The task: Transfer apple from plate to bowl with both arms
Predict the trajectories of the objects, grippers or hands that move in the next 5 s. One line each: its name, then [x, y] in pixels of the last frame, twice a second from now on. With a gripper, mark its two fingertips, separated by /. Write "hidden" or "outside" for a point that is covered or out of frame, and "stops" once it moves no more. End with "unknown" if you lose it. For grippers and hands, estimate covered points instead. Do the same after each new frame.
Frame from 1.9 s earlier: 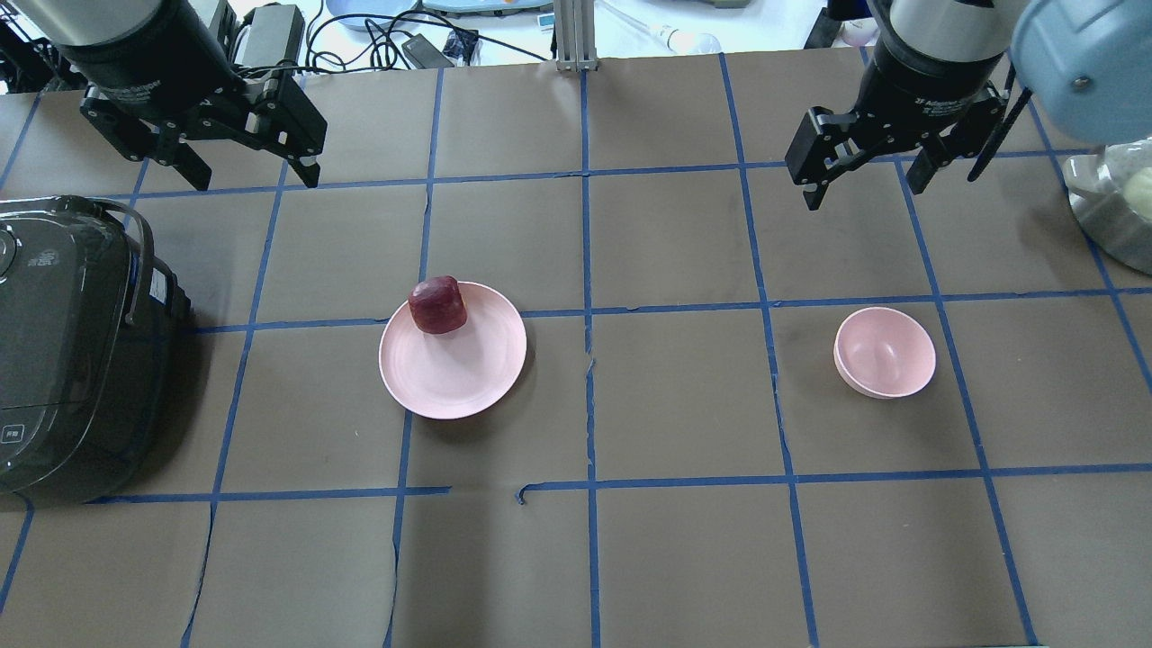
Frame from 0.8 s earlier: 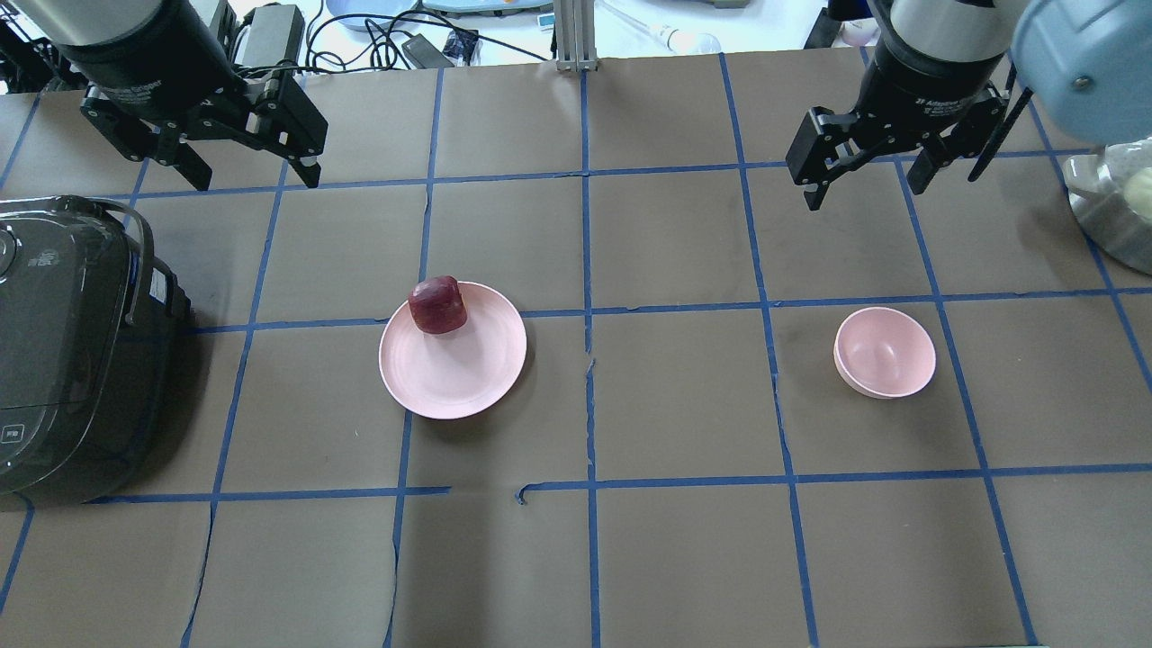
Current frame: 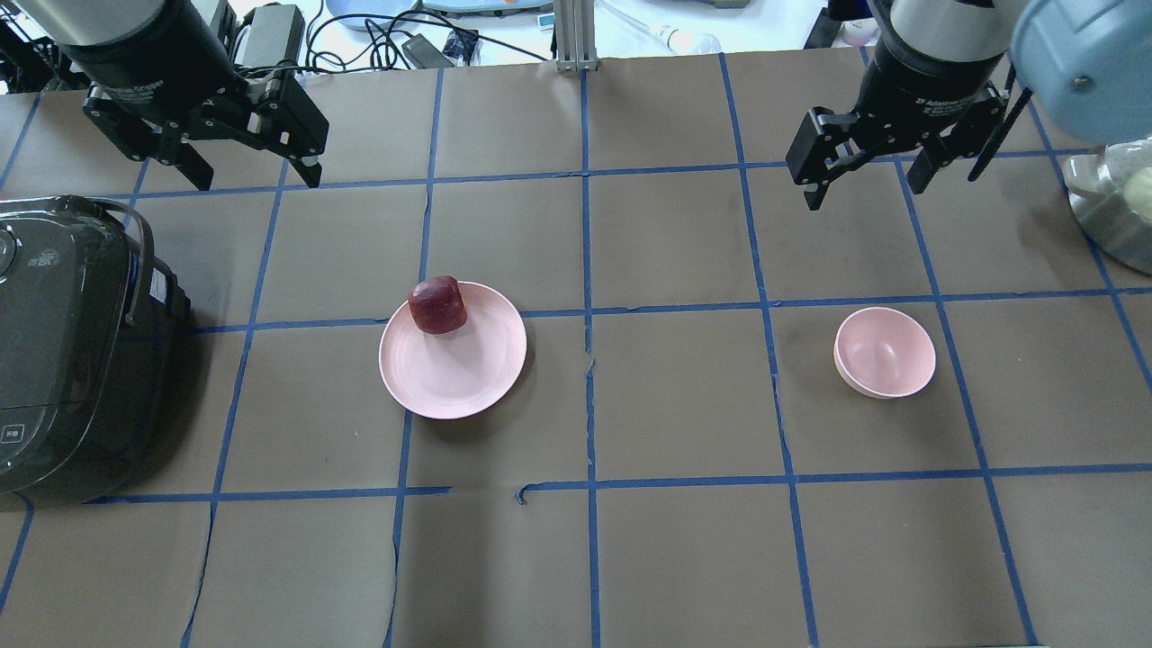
robot's left gripper: [215, 184]/[315, 180] [216, 184]/[315, 180] [216, 185]/[315, 181] [216, 185]/[315, 181] [222, 183]/[320, 179] [284, 198]/[374, 192] [354, 252]/[429, 241] [385, 282]/[452, 260] [405, 297]/[467, 273] [414, 302]/[473, 278] [417, 308]/[475, 285]
robot's right gripper: [815, 199]/[909, 185] [815, 199]/[909, 184] [815, 199]/[910, 184] [824, 192]/[918, 178] [886, 184]/[980, 180] [927, 220]/[1009, 218] [905, 280]/[978, 276] [883, 321]/[950, 316] [874, 352]/[934, 348] [901, 359]/[921, 357] [905, 346]/[908, 346]

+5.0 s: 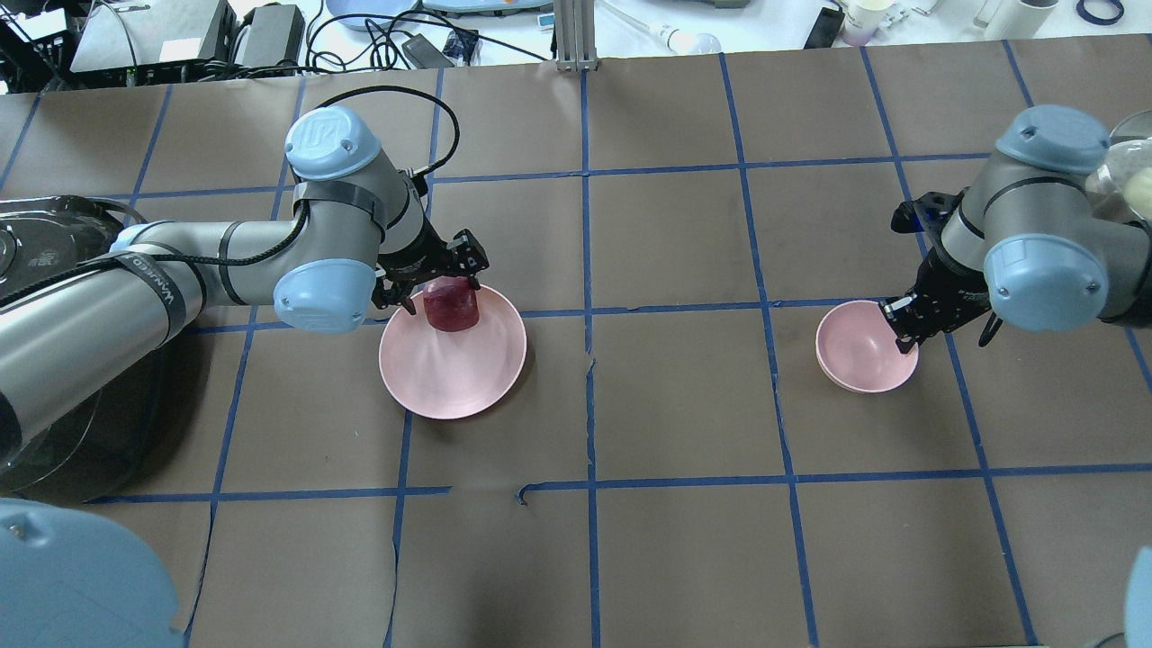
red apple: [450, 302] [445, 306] [435, 305] [424, 294] [452, 270] [480, 272] [568, 294] [652, 317] [685, 340] [693, 352] [691, 358]
small pink bowl: [866, 347] [793, 334] [718, 343] [691, 354] stops
robot's left gripper: [417, 308]/[475, 284] [424, 315]/[473, 296] [413, 311]/[461, 296] [398, 297]/[450, 287] [425, 268]/[480, 260] [453, 270]/[509, 263] [545, 284]/[603, 275] [624, 311]/[683, 303] [661, 335]/[718, 329] [669, 348]/[724, 344] [655, 345]/[711, 343]
robot's right gripper: [905, 346]/[909, 346] [829, 335]/[833, 335] [758, 349]/[762, 349] [731, 363]/[734, 363] [729, 364]/[734, 365] [728, 335]/[787, 338] [777, 255]/[854, 255] [835, 178]/[925, 181] [836, 168]/[926, 172] [847, 175]/[939, 178] [864, 183]/[958, 182]

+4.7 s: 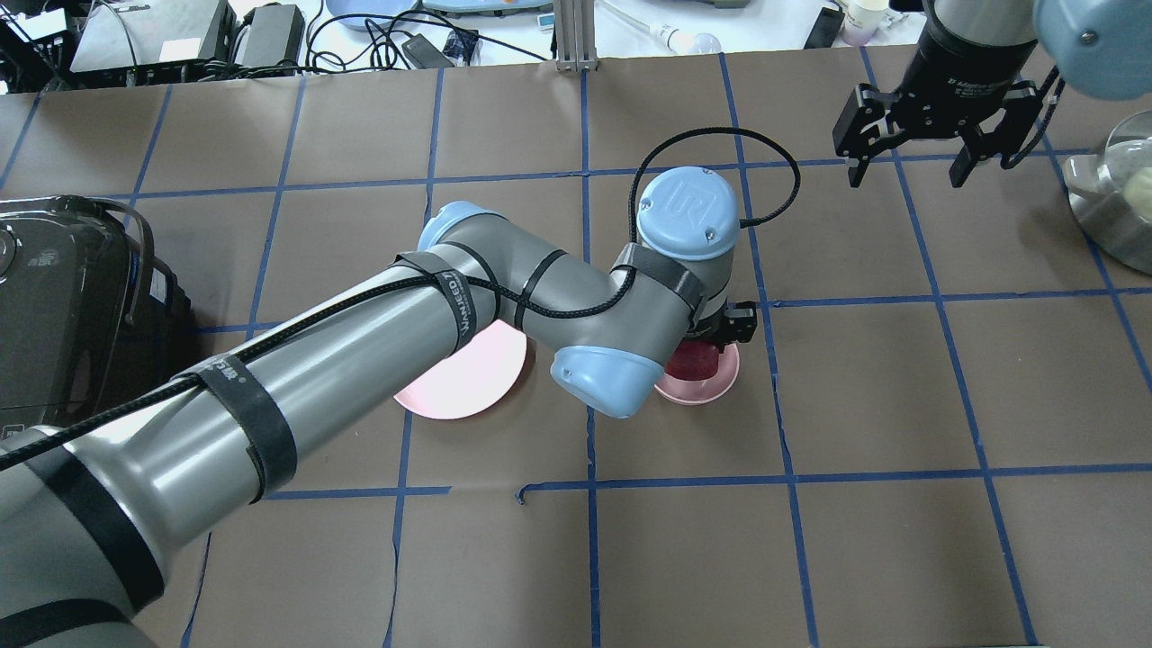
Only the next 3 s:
robot's left gripper: [662, 347]/[717, 344] [655, 345]/[712, 343] [649, 336]/[720, 333] [572, 266]/[646, 262] [421, 223]/[502, 215] [298, 208]/[390, 197] [237, 197]/[334, 183]
robot's right gripper: [858, 179]/[951, 179] [865, 184]/[960, 183] [866, 183]/[961, 182] [865, 177]/[963, 176] [806, 187]/[902, 190] [779, 191]/[876, 196] [778, 192]/[875, 197]

